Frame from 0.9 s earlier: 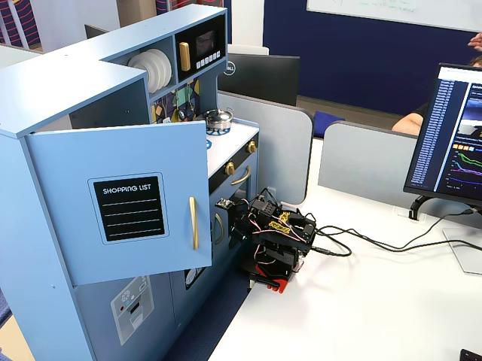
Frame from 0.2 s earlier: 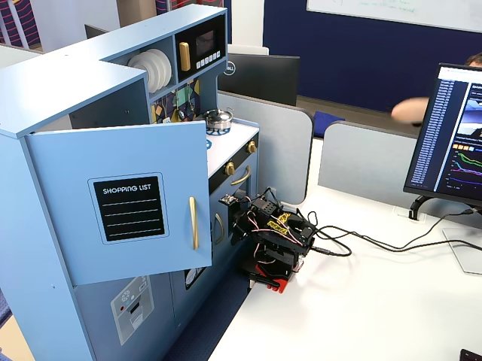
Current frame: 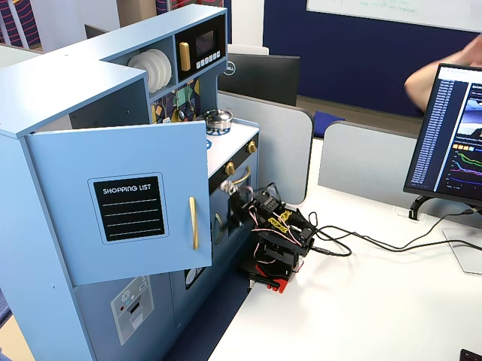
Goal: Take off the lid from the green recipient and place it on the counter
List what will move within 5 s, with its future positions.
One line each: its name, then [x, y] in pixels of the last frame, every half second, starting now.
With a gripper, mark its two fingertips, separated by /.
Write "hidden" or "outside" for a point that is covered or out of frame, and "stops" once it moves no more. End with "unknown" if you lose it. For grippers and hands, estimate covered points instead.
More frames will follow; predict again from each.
green lid: hidden hidden hidden hidden hidden hidden hidden [191, 119] [201, 134] [203, 145] [203, 147]
black robot gripper: [214, 238]/[216, 241] [214, 156]/[207, 174] [200, 141]/[195, 159] [190, 136]/[186, 153] [185, 134]/[182, 147] [182, 142]/[182, 146] [186, 128]/[186, 133] [202, 120]/[201, 124] [212, 136]/[210, 140] [212, 145]/[211, 150] [215, 156]/[213, 163]

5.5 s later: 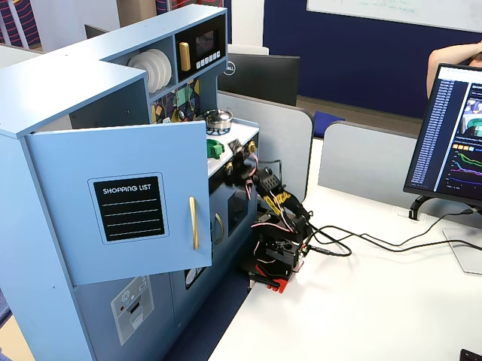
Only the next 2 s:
black robot gripper: [218, 168]/[215, 178] [214, 231]/[215, 234] [226, 244]/[228, 247] stops

